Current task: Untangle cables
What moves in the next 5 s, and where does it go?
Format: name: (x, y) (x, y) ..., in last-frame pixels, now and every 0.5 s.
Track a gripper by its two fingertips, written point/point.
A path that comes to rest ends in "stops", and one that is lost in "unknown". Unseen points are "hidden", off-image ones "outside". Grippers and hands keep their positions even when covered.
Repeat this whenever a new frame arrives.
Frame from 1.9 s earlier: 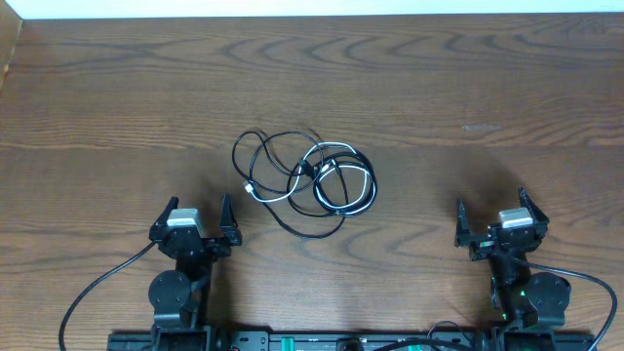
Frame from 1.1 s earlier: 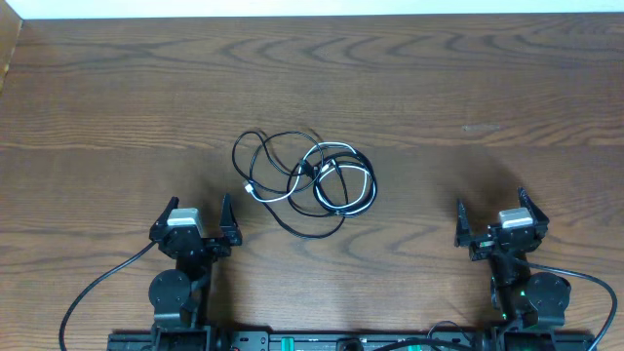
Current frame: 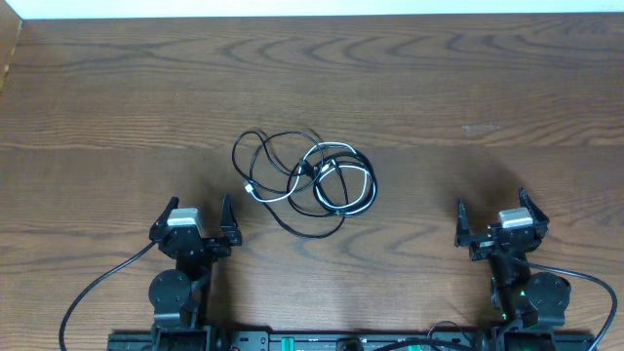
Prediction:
white cable: (327, 179) (327, 179) (327, 179) (327, 179) (327, 179) (327, 179) (326, 179) (326, 178) (348, 164) (373, 163) (368, 172)
black cable bundle: (312, 180) (312, 180) (312, 180) (312, 180) (312, 180) (312, 180) (312, 180) (312, 180) (328, 173) (351, 158) (354, 163)
robot's left gripper: (178, 199)/(227, 198) (179, 199)/(227, 197) (182, 202)/(228, 196) (185, 199)/(232, 191) (187, 192)/(235, 182) (202, 166)/(249, 160) (231, 168)/(278, 169) (238, 170)/(283, 172) (238, 168)/(284, 170) (250, 159)/(294, 162) (279, 164)/(315, 165)
robot's right gripper: (460, 200)/(516, 191) (460, 200)/(516, 191) (461, 203)/(517, 196) (464, 189)/(519, 183) (445, 158)/(493, 149) (368, 162)/(412, 139) (364, 166)/(390, 160) (369, 173)/(369, 173) (381, 129)/(381, 129) (399, 115)/(399, 115) (420, 130)/(421, 130)

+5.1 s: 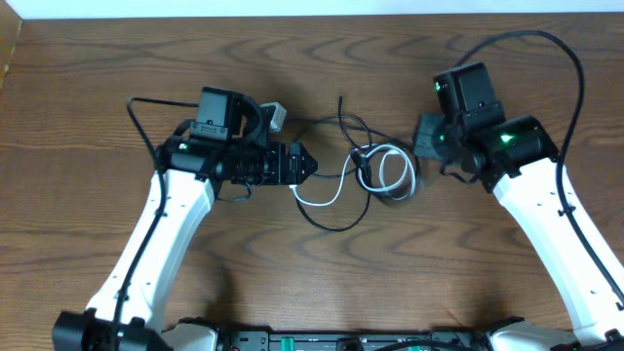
white cable: (368, 174) (384, 183) (384, 183) (385, 183) (386, 182) (386, 182) (388, 182) (389, 186) (390, 195) (381, 187) (361, 164)
black cable bundle: (355, 164) (369, 171) (369, 171) (369, 171) (369, 171) (370, 171) (370, 171) (372, 174) (377, 181) (378, 180) (367, 174)
robot's left gripper: (282, 166)/(317, 166) (339, 168)/(370, 178) (364, 182)/(394, 196) (362, 183)/(388, 192) (376, 187)/(377, 187) (369, 180)/(386, 185) (372, 184)/(388, 190) (371, 187)/(387, 193) (382, 195)/(386, 197) (364, 166)/(366, 166) (349, 134)/(350, 135)
robot's right gripper: (435, 139)/(435, 139) (458, 149)/(487, 157) (474, 144)/(524, 165) (472, 145)/(521, 166) (470, 145)/(518, 166) (470, 145)/(518, 166) (467, 145)/(515, 166) (467, 145)/(515, 166) (467, 145)/(515, 167) (462, 144)/(512, 166) (424, 146)/(471, 159)

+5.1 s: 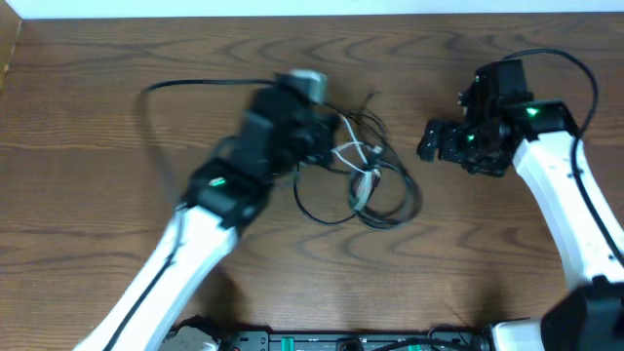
white cable: (357, 159) (337, 166) (318, 173) (306, 178) (306, 179) (306, 177) (305, 152) (304, 127) (302, 107) (297, 104) (287, 103)
black cable bundle: (365, 173) (343, 169) (321, 165) (308, 163) (308, 163) (308, 163) (309, 162) (310, 161) (310, 160) (304, 158) (300, 156)
robot's left gripper: (335, 115)/(337, 115) (316, 94)/(318, 94) (267, 138)/(280, 139) (261, 167)/(291, 168) (277, 178)/(304, 182) (280, 163)/(302, 172) (295, 171)/(296, 171) (291, 70)/(293, 70) (288, 14)/(290, 14) outside outside
robot's right gripper: (420, 150)/(466, 162) (360, 173)/(395, 168) (335, 166)/(374, 155) (371, 160)/(417, 158) (382, 161)/(428, 160) (382, 161)/(429, 161) (382, 162)/(429, 161) (365, 149)/(408, 150) (330, 154)/(366, 148) (328, 160)/(358, 151) (344, 163)/(344, 163)

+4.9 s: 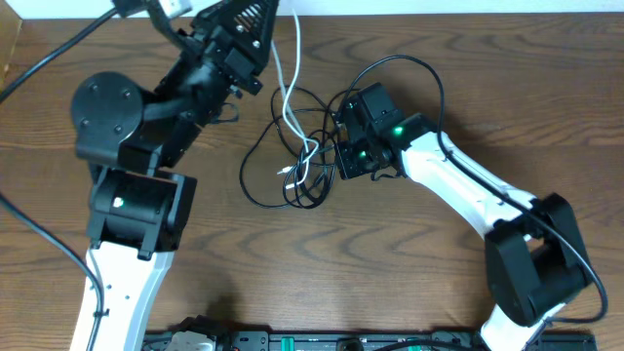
white cable: (293, 102) (259, 107) (268, 105) (276, 104) (294, 90) (291, 95) (291, 95) (299, 119) (308, 144) (335, 200) (346, 216)
black cable bundle: (299, 156) (300, 154) (305, 153) (309, 152) (339, 138) (375, 135) (401, 135) (408, 146) (414, 158) stops
robot's left gripper: outside outside outside outside (209, 40)/(211, 40) (168, 60)/(170, 59) (152, 52)/(154, 51) (134, 35)/(135, 33) (288, 59)/(289, 59) (320, 99)/(322, 99) (367, 144)/(369, 144)
robot's right gripper: (341, 163)/(341, 163) (354, 147)/(371, 146) (309, 160)/(325, 150) (310, 157)/(310, 157) (435, 135)/(435, 135) (505, 149)/(505, 149) (534, 155)/(534, 155) (547, 154)/(547, 154) (451, 136)/(454, 136) (415, 144)/(449, 140) (426, 126)/(470, 117)

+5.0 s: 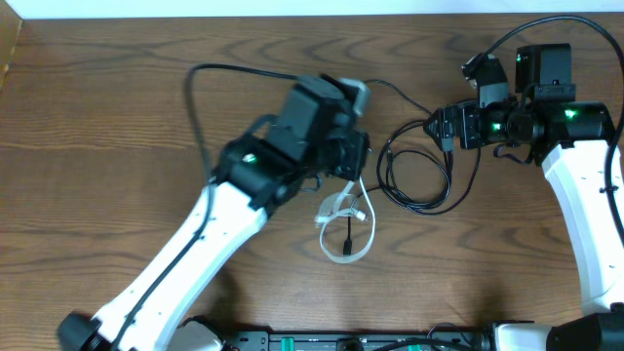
white cable: (346, 216) (393, 214) (408, 212) (408, 212) (407, 213) (406, 215) (407, 216) (410, 218) (415, 224) (420, 230) (422, 232)
robot's left gripper: (367, 144)/(369, 144) (358, 147)/(382, 165) (294, 120)/(326, 132) (255, 123)/(290, 129) (251, 138)/(284, 142) stops
robot's right gripper: (426, 126)/(470, 117) (427, 129)/(471, 121) (413, 165)/(454, 160) (398, 198)/(446, 204) (378, 218)/(415, 224) (385, 226)/(420, 234) (392, 234)/(426, 242) (406, 237)/(414, 239) (408, 238)/(411, 238) (395, 216)/(399, 217) (404, 200)/(413, 201)

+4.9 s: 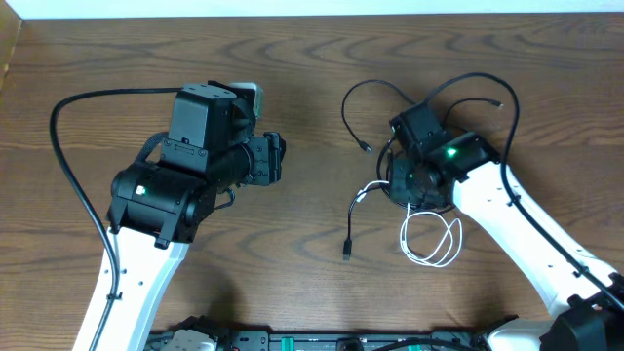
white cable: (422, 232) (422, 232) (422, 232) (422, 222) (413, 210) (439, 157) (515, 137) (573, 162) (597, 173) (612, 172) (617, 173)
robot's right gripper: (403, 190)/(413, 191) (403, 227)/(415, 229) (404, 217)/(415, 220) (405, 207)/(408, 208) (399, 211)/(399, 211) (424, 138)/(424, 138) (583, 87)/(583, 87) outside outside (622, 124)/outside (580, 147)/(580, 147)

